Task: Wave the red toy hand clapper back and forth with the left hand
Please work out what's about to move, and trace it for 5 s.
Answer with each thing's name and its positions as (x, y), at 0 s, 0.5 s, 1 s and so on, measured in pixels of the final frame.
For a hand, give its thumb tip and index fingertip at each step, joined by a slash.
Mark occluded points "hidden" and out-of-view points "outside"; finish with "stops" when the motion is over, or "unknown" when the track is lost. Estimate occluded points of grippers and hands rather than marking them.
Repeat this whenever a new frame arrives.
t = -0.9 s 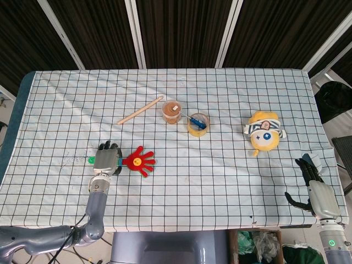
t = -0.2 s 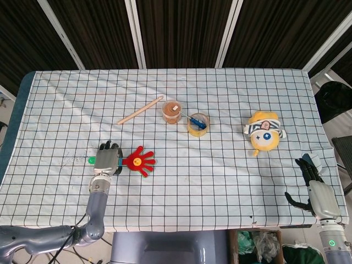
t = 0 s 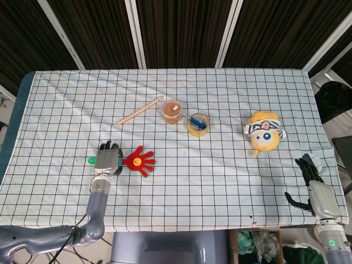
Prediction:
red toy hand clapper: (127, 161) (127, 161) (127, 160) (133, 154) (138, 147) (134, 144) (118, 154) (101, 155) (87, 154) (87, 155) (94, 154)
left robot hand: (121, 163)/(120, 148) (121, 163)/(120, 149) (121, 163)/(121, 155) (128, 159)/(128, 151) (133, 155)/(133, 147) (130, 153)/(129, 143) (113, 163)/(112, 151) (95, 164)/(95, 153) (81, 163)/(81, 153) (79, 164)/(80, 153) (84, 163)/(87, 150)

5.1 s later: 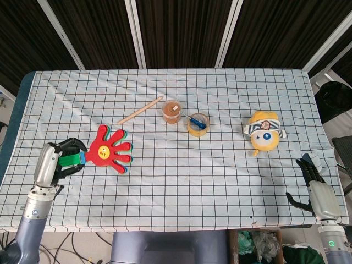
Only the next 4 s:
red toy hand clapper: (94, 155) (81, 154) (94, 153) (96, 154) (78, 166) (96, 158) (121, 160) (133, 165) (128, 166)
left robot hand: (84, 163)/(86, 151) (73, 163)/(73, 153) (84, 163)/(87, 150) (86, 164)/(89, 151) (70, 173)/(70, 163) (86, 166)/(88, 155) (110, 166)/(114, 155) (122, 168)/(127, 159) (118, 169)/(122, 160)

